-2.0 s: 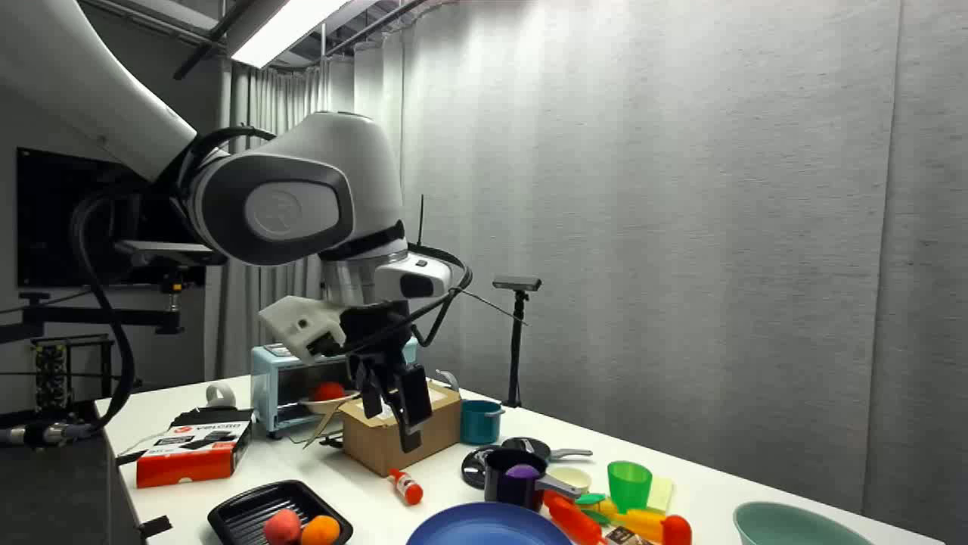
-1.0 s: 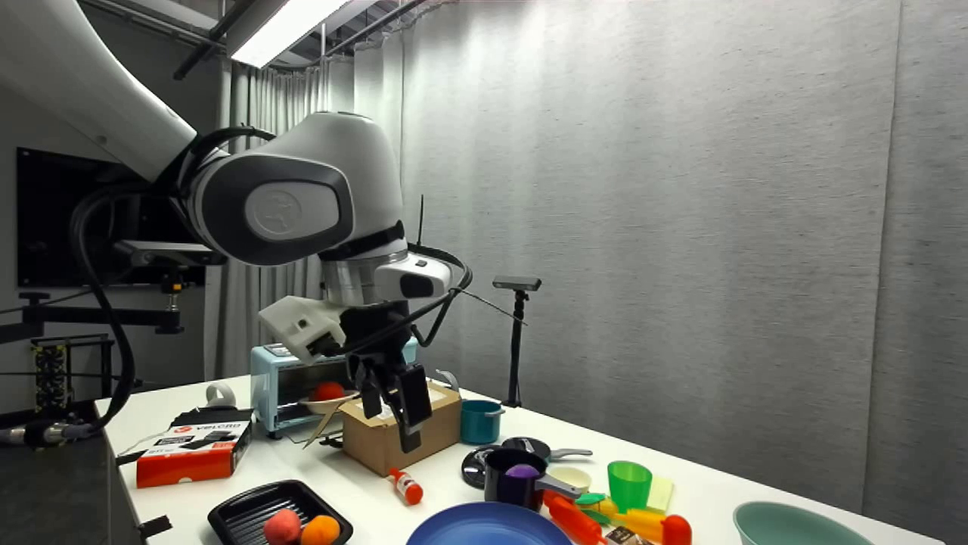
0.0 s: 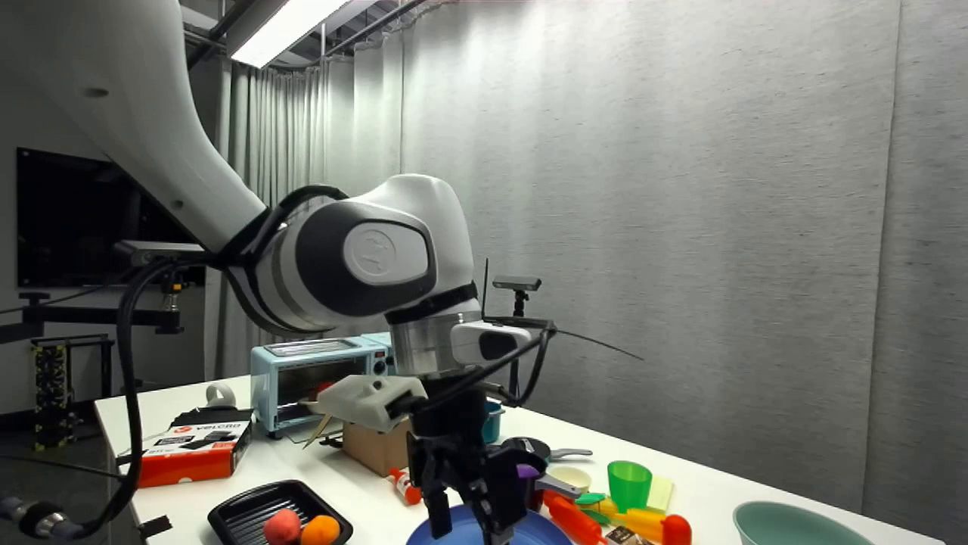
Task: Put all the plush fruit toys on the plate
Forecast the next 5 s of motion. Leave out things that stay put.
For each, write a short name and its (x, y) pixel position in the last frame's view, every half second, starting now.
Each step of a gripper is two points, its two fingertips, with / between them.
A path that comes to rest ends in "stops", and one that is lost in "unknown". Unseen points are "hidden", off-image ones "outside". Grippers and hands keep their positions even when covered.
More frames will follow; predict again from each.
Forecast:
plush pineapple: hidden hidden hidden hidden hidden hidden hidden hidden (566, 528) (515, 493) (502, 522)
gripper: outside/(444, 535) outside outside outside outside outside outside outside outside/(567, 540) (516, 474)/(509, 467) (502, 517)/(489, 505)

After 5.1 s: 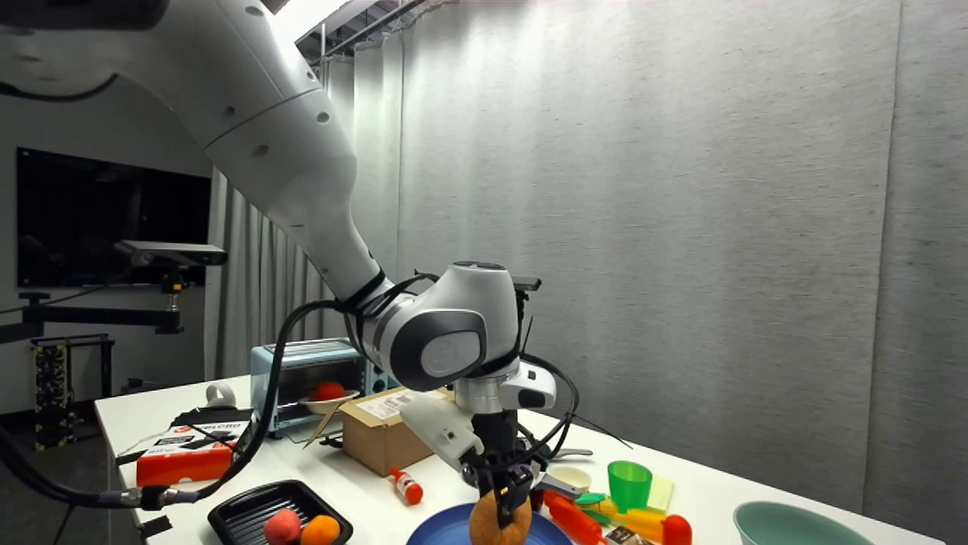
plush watermelon slice: hidden hidden hidden hidden hidden hidden hidden hidden (473, 507) (460, 530) hidden
gripper: (504, 523)/(488, 508) outside outside outside outside outside outside (584, 522)/(576, 518) (482, 516)/(475, 512) outside outside

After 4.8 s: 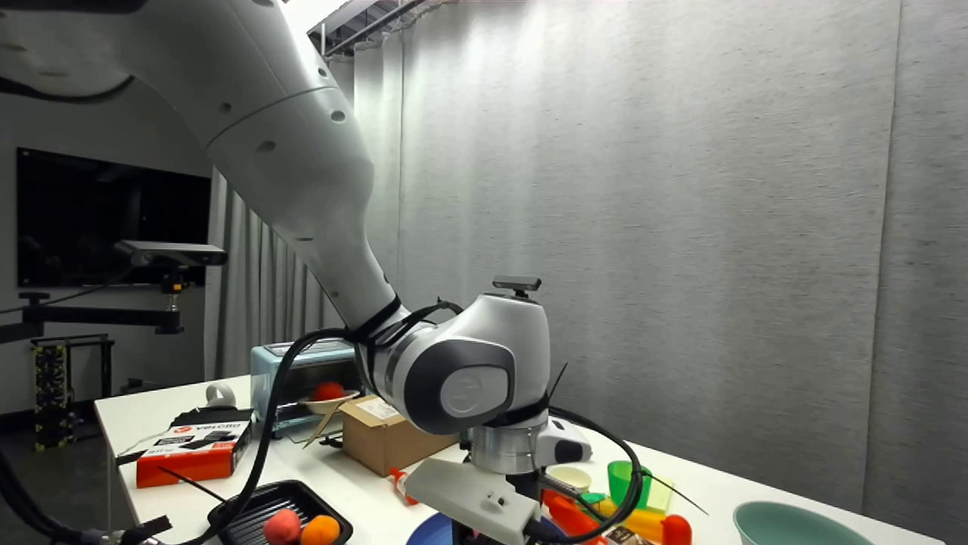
gripper: outside outside (593, 535)/(509, 480) (567, 518)/(494, 468) (568, 518)/(494, 468) (527, 511)/(464, 466) (417, 492)/(368, 461) (385, 514)/(335, 485) (385, 510)/(338, 479) (359, 513)/(317, 482) (339, 528)/(296, 499)

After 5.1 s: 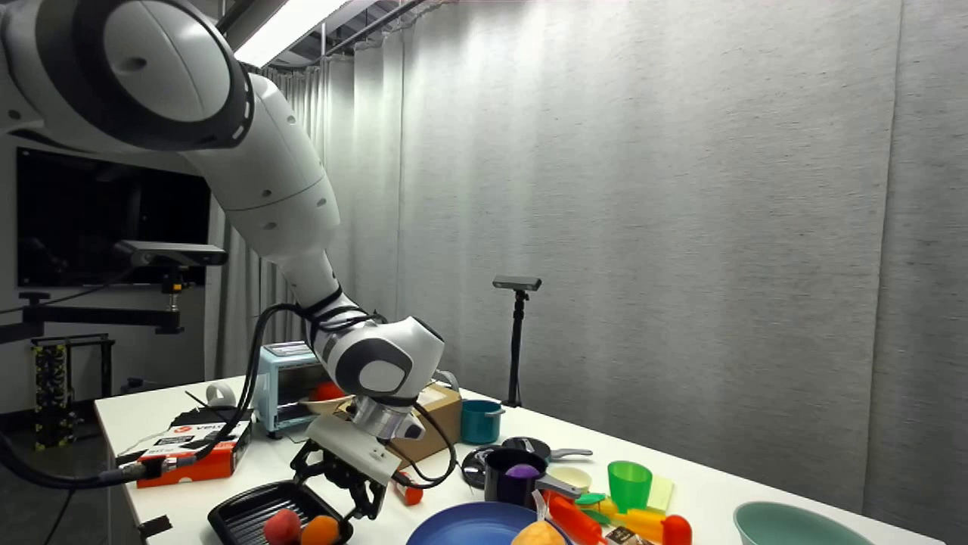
plush orange: (319, 533) (308, 534) (304, 534) (303, 538) (320, 515) (349, 480) (434, 466) (470, 481) (489, 506) (507, 532) (511, 537)
plush strawberry: (281, 528) (278, 529) (277, 530) (256, 523) stops
gripper: (339, 529)/(295, 499) (324, 532)/(278, 501) (328, 533)/(276, 513) (326, 529)/(298, 524) (316, 530)/(312, 529) (357, 471)/(354, 471) (445, 445)/(442, 444) (505, 487)/(497, 485) (475, 509)/(445, 496) (390, 488)/(349, 472) (319, 494)/(272, 478)

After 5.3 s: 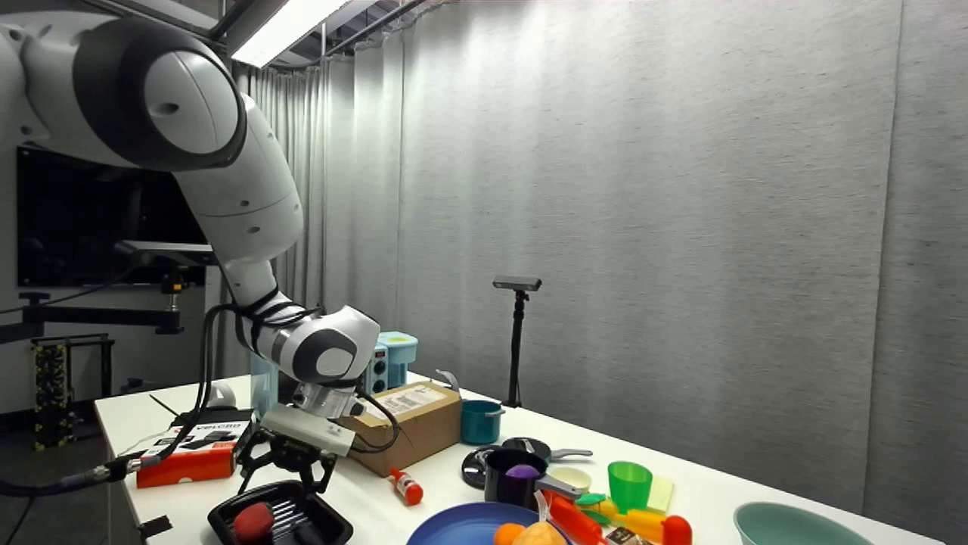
plush strawberry: (253, 522) (253, 522) (253, 522) (253, 522) (256, 520) (278, 506) (300, 491) (355, 468) (446, 470) (488, 518) (481, 543)
gripper: (296, 507)/(246, 491) (275, 538)/(226, 516) (278, 535)/(238, 518) (292, 528)/(241, 507) (287, 530)/(238, 507) (273, 528)/(238, 510) (279, 514)/(267, 509) (358, 453)/(349, 450) (455, 463)/(446, 460) (515, 539)/(494, 527) outside/(463, 538)

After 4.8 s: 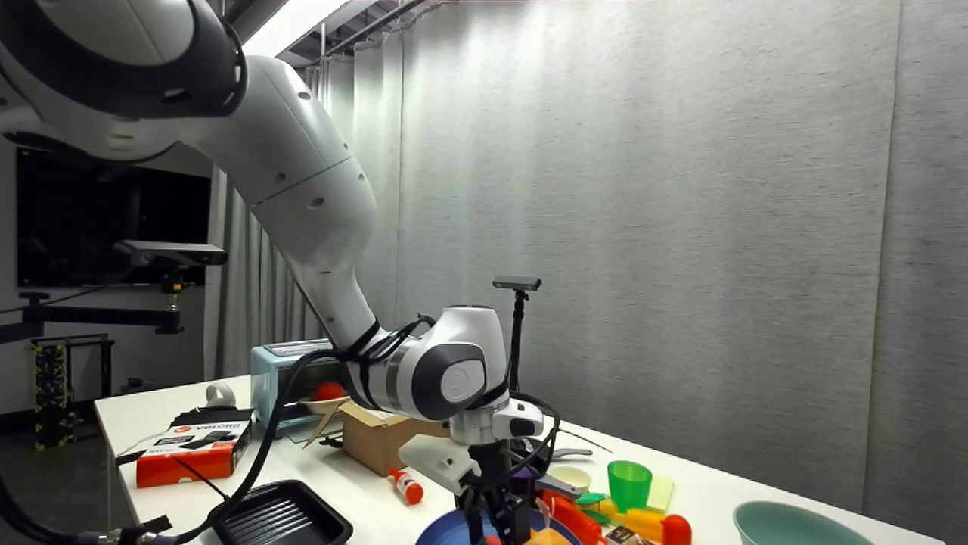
gripper: outside/(478, 543) (486, 542)/(453, 518) (506, 470)/(474, 452) (505, 452)/(473, 435) (505, 454)/(473, 437) (516, 455)/(484, 439) (527, 466)/(494, 448) (535, 476)/(501, 456) (548, 475)/(512, 454) (532, 462)/(499, 439) (535, 474)/(501, 450)

